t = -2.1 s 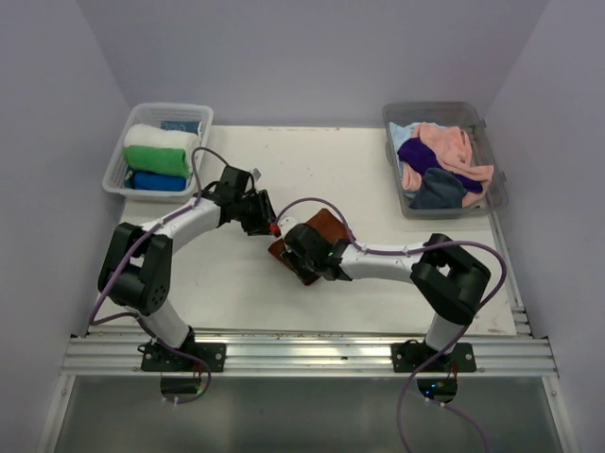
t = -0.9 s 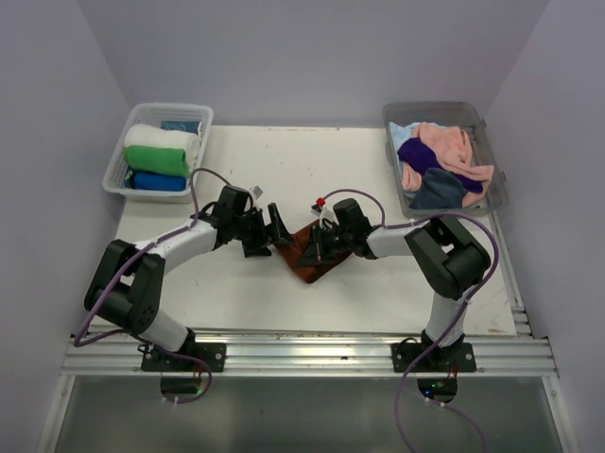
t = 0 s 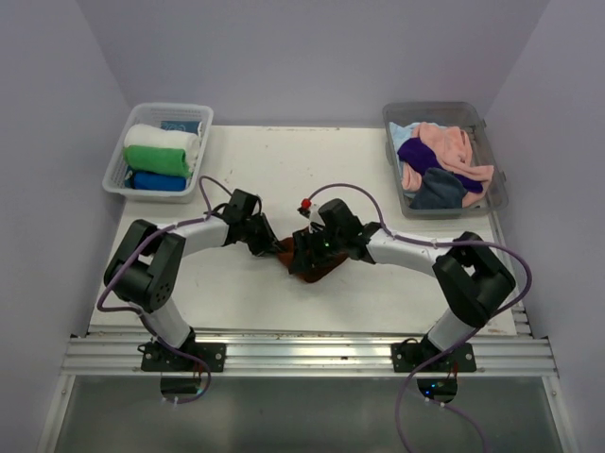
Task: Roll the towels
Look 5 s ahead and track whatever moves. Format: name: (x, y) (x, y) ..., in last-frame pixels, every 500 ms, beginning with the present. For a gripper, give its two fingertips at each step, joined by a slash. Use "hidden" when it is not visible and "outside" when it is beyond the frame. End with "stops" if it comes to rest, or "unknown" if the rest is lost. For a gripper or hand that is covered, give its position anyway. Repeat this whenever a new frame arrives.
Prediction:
robot's left gripper: (284, 252)/(284, 252) (281, 253)/(282, 252) (280, 253)/(281, 253) (280, 253)/(280, 253) (278, 253)/(279, 253) (263, 251)/(275, 242) (264, 247)/(273, 239) (275, 245)/(282, 240) (283, 244)/(288, 240) stops
robot's right gripper: (290, 271)/(304, 265) (286, 266)/(301, 257) (283, 271)/(299, 259) (279, 268)/(291, 258) (284, 263)/(285, 262) (282, 263)/(282, 263) (283, 262)/(283, 262) (286, 259)/(286, 259) (287, 258)/(289, 259) (300, 248)/(308, 248) (303, 263)/(305, 263)

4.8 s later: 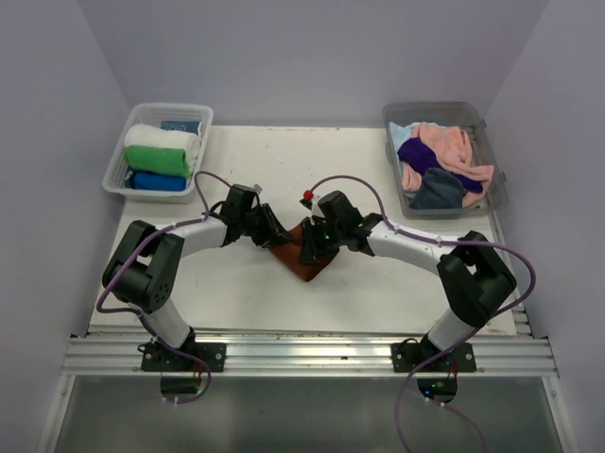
brown towel: (305, 249) (305, 249) (304, 248) (301, 248) (288, 250) (286, 250) (289, 249) (290, 250) (289, 251) (289, 250) (291, 246)
robot's left gripper: (286, 241)/(291, 238) (286, 241)/(291, 238) (286, 241)/(290, 238) (285, 242)/(292, 237) (263, 238)/(284, 224) (249, 241)/(267, 227) (251, 258)/(269, 243) (266, 254)/(276, 246) (268, 252)/(276, 245) (268, 253)/(276, 246) (262, 255)/(279, 241)
robot's right gripper: (300, 260)/(303, 259) (304, 260)/(311, 258) (287, 270)/(304, 255) (297, 267)/(300, 264) (286, 260)/(287, 260) (285, 264)/(285, 264) (286, 261)/(286, 261) (288, 260)/(288, 260) (288, 255)/(303, 248) (281, 265)/(294, 251) (286, 255)/(286, 255)

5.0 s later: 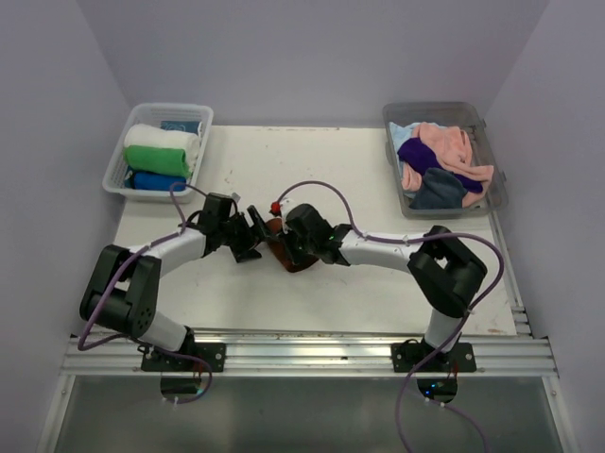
brown towel: (291, 245) (284, 252) (285, 252) (285, 252) (283, 252) (282, 249) (287, 247) (277, 250) stops
robot's right gripper: (286, 254)/(286, 254) (279, 256)/(280, 256) (281, 258)/(284, 258) (270, 255)/(285, 244) (268, 272)/(283, 254) (279, 263)/(279, 263) (284, 256)/(284, 256) (278, 254)/(278, 254) (274, 254)/(288, 251) (262, 268)/(281, 252) (273, 262)/(277, 259)

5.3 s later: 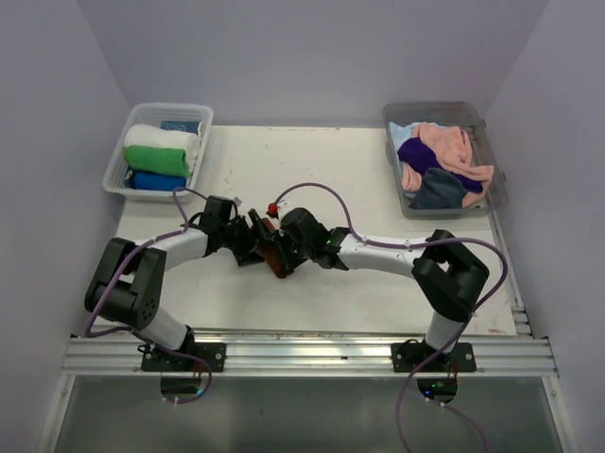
brown towel: (274, 248) (273, 250) (271, 249) (271, 237) (226, 180) (183, 118) (177, 100) (176, 109) (176, 113) (177, 116) (179, 120)
robot's left gripper: (264, 258)/(280, 243) (264, 257)/(280, 243) (267, 253)/(278, 244) (269, 248)/(275, 243) (231, 175)/(236, 168) (182, 121)/(184, 113) (176, 89)/(177, 81) (176, 108)/(176, 100) (178, 118)/(179, 105) (178, 123)/(178, 102) (178, 127)/(177, 106)
robot's right gripper: (279, 259)/(282, 257) (278, 258)/(281, 257) (277, 257)/(280, 256) (288, 243)/(307, 239) (326, 219)/(349, 217) (328, 228)/(351, 226) (323, 239)/(345, 238) (316, 235)/(339, 234) stops

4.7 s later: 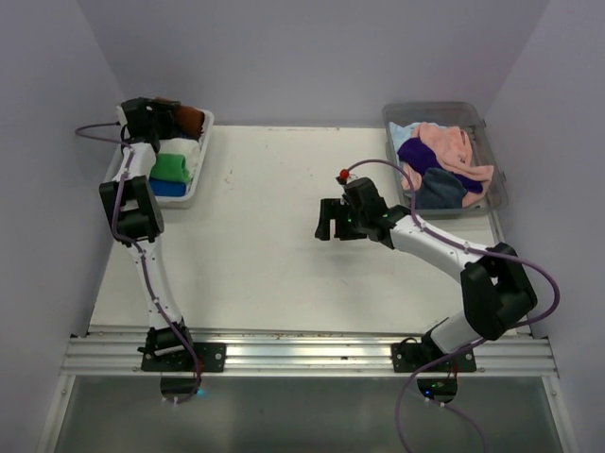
dark grey-blue towel: (439, 190) (439, 190) (439, 190) (439, 190) (439, 190) (439, 190) (439, 190) (439, 190) (442, 176) (450, 136) (383, 180)
robot's left gripper: (178, 125)/(178, 104) (176, 127)/(174, 106) (170, 124)/(168, 102) (164, 123)/(163, 97) (167, 116)/(168, 93) (171, 129)/(174, 106) (152, 109)/(164, 86) (249, 165)/(274, 158) (254, 186)/(278, 181) (237, 172)/(263, 166) (188, 171)/(213, 158)
robot's right gripper: (317, 235)/(340, 233) (317, 233)/(340, 232) (317, 233)/(340, 232) (317, 233)/(339, 231) (318, 231)/(341, 229) (321, 225)/(345, 223) (388, 159)/(413, 169) (423, 153)/(445, 163) (441, 182)/(441, 182) (468, 111)/(468, 111) (341, 148)/(341, 148)

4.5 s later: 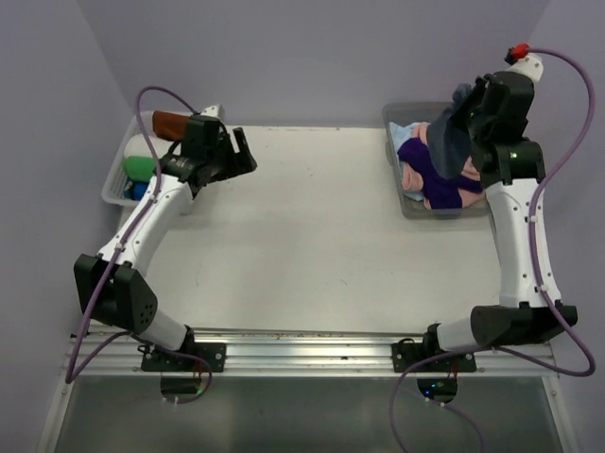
dark grey-blue towel: (451, 133) (379, 183) (306, 232) (299, 240) (299, 228) (295, 177) (297, 225) stops
robot's left gripper: (229, 172)/(255, 164) (188, 170)/(213, 158) (240, 223)/(264, 219) (267, 270)/(283, 267) (278, 249)/(278, 249) (252, 166)/(252, 166) (237, 229)/(254, 223) (226, 265)/(246, 258) (249, 256)/(249, 256) (250, 251)/(250, 251) (251, 250)/(251, 250)
robot's right gripper: (459, 104)/(459, 104) (333, 164)/(335, 164) (341, 218)/(358, 220) (321, 243)/(337, 243) (322, 226)/(322, 226) (324, 174)/(324, 174) (342, 252)/(355, 252) (342, 249)/(355, 250) (342, 251)/(353, 252) (334, 253)/(346, 253) (337, 249)/(349, 247)

